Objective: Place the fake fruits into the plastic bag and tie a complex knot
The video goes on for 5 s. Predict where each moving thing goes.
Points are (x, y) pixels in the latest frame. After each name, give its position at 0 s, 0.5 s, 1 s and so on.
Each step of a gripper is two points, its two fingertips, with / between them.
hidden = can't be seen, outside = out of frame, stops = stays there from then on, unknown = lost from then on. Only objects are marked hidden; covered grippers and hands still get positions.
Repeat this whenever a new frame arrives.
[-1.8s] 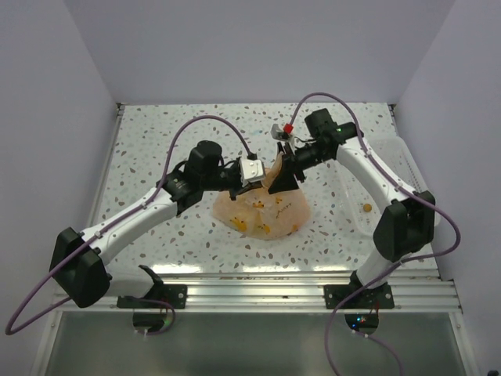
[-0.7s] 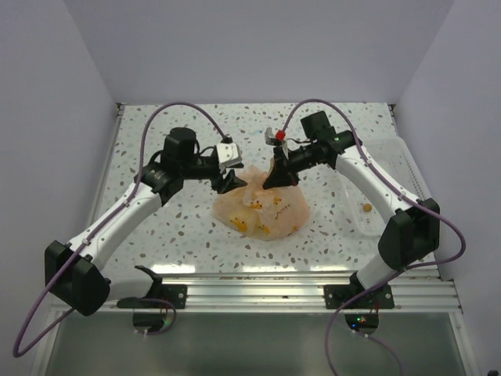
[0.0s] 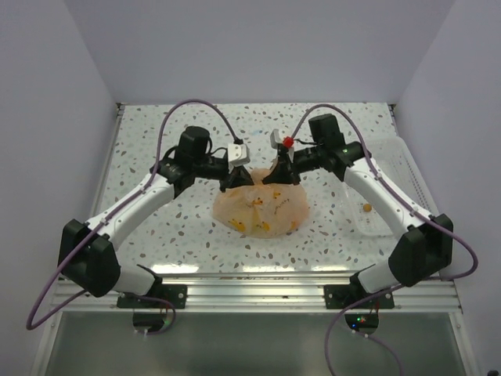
translucent orange plastic bag of fruit: (261, 205) (260, 205) (259, 204) (257, 204) (254, 205) stops
robot's left gripper: (254, 181)/(254, 181) (252, 181)/(252, 181) (260, 186)/(260, 186) (259, 187)/(261, 193) (240, 170)/(241, 172) (252, 185)/(252, 185) (250, 202)/(250, 202) (245, 182)/(246, 194) (250, 220)/(250, 220) (252, 217)/(252, 217) (243, 199)/(245, 206)
robot's right gripper: (262, 181)/(262, 181) (259, 172)/(259, 172) (257, 168)/(257, 168) (254, 172)/(255, 172) (256, 173)/(257, 173) (257, 179)/(257, 179) (258, 183)/(258, 183) (258, 190)/(258, 190) (256, 199)/(256, 199) (257, 194)/(257, 193) (257, 191)/(257, 191)

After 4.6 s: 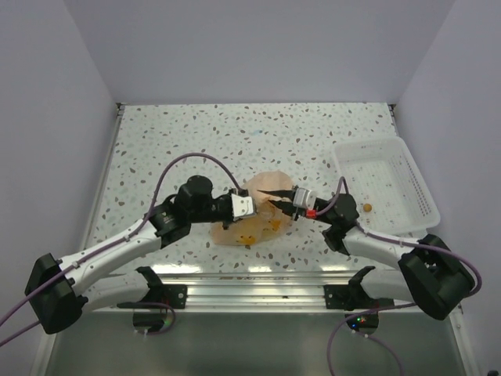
robot's left gripper: (257, 212)/(257, 212) (238, 184)/(244, 200) (253, 183)/(253, 183) (243, 186)/(243, 186) (244, 190)/(244, 190) (250, 184)/(250, 184) (252, 184)/(252, 184) (258, 193)/(258, 193) (260, 188)/(260, 188) (257, 188)/(257, 189) (243, 148)/(247, 173)
robot's right gripper: (256, 191)/(256, 191) (257, 188)/(257, 188) (265, 180)/(265, 180) (268, 196)/(278, 175) (260, 197)/(266, 173) (257, 198)/(263, 169) (267, 196)/(277, 170) (277, 190)/(279, 183) (272, 205)/(276, 179) (266, 187)/(266, 186) (266, 183)/(266, 183)

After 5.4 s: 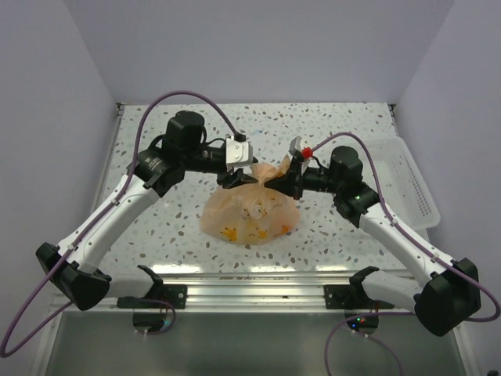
translucent orange plastic bag of fruit: (250, 208) (250, 208) (250, 211) (250, 215) (250, 217) (250, 217) (250, 218) (251, 224) (254, 228) stops
robot's left gripper: (258, 162)/(258, 180) (255, 164)/(253, 187) (256, 178)/(256, 178) (264, 203)/(264, 203) (256, 199)/(256, 199) (255, 200)/(255, 200) (250, 191)/(250, 191) (257, 206)/(257, 206) (265, 212)/(265, 212) (264, 213)/(264, 213) (263, 218)/(263, 218)
robot's right gripper: (265, 183)/(265, 183) (264, 182)/(264, 182) (264, 181)/(264, 181) (263, 185)/(263, 185) (267, 195)/(277, 174) (265, 202)/(272, 184) (264, 203)/(264, 203) (260, 215)/(260, 215) (284, 200)/(288, 183) (278, 202)/(278, 199) (264, 223)/(264, 209)

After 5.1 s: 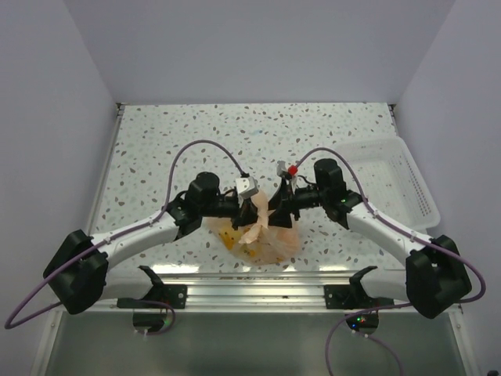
translucent orange plastic bag of fruit: (257, 231) (262, 224) (264, 222) (266, 219) (267, 219) (267, 221) stops
robot's left gripper: (265, 218)/(265, 218) (277, 193)/(277, 193) (277, 210)/(277, 210) (279, 201)/(279, 201) (277, 201)/(277, 201) (278, 204)/(278, 204) (281, 209)/(281, 209) (278, 203)/(278, 203) (279, 202)/(279, 202) (281, 202)/(281, 202) (288, 196)/(288, 196)
robot's right gripper: (263, 223)/(263, 209) (256, 197)/(258, 182) (256, 211)/(258, 196) (258, 204)/(261, 187) (282, 195)/(285, 178) (273, 201)/(276, 187) (263, 203)/(267, 187) (285, 187)/(292, 169) (281, 203)/(284, 182) (262, 208)/(264, 186) (257, 206)/(261, 186)

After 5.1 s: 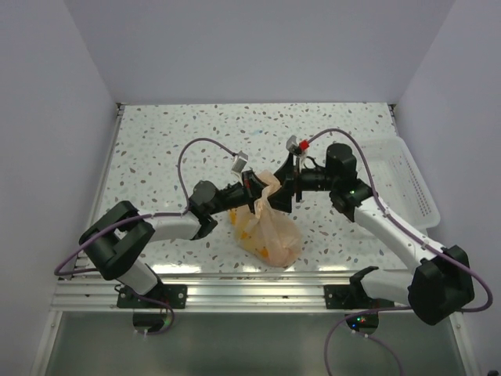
translucent orange plastic bag of fruit: (267, 222) (268, 222) (268, 222) (268, 222) (268, 222) (269, 221) (272, 218) (275, 217) (274, 216) (275, 212) (273, 208)
robot's left gripper: (288, 196)/(288, 196) (288, 196)/(288, 196) (288, 197)/(288, 197) (288, 197)/(288, 197) (288, 197)/(288, 197) (264, 192)/(266, 198) (250, 196)/(251, 217) (263, 196)/(266, 220) (267, 204)/(267, 204) (243, 197)/(243, 197) (227, 192)/(227, 192)
robot's right gripper: (261, 203)/(265, 183) (289, 194)/(293, 170) (292, 197)/(294, 179) (287, 197)/(288, 182) (285, 192)/(285, 191) (287, 190)/(287, 189) (288, 185)/(288, 184) (287, 186)/(287, 186) (287, 186)/(287, 186) (297, 180)/(297, 180) (314, 172)/(314, 171)

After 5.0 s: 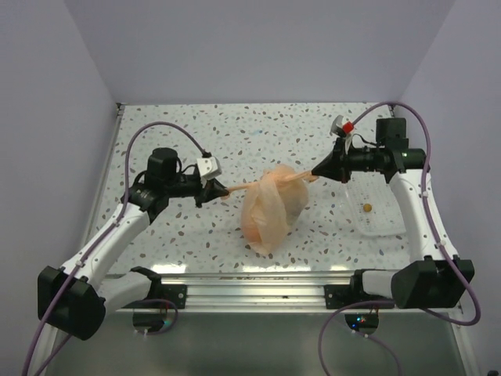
translucent orange plastic bag of fruit: (272, 208) (269, 216) (268, 216) (268, 216) (269, 215) (264, 210) (260, 204) (257, 201) (251, 185) (248, 181) (248, 181)
robot's left gripper: (227, 191)/(227, 191) (225, 198)/(225, 199) (222, 182)/(225, 200) (233, 187)/(234, 212) (238, 200)/(238, 204) (225, 187)/(225, 187) (209, 188)/(209, 188) (205, 193)/(205, 193) (201, 151)/(201, 151) (190, 169)/(196, 180) (159, 115)/(180, 132)
robot's right gripper: (314, 170)/(314, 170) (308, 191)/(308, 191) (307, 199)/(313, 176) (303, 213)/(304, 189) (303, 198)/(303, 196) (298, 189)/(298, 189) (298, 186)/(298, 185) (302, 186)/(302, 186) (305, 144)/(305, 144) (305, 171)/(310, 159) (318, 139)/(339, 119)

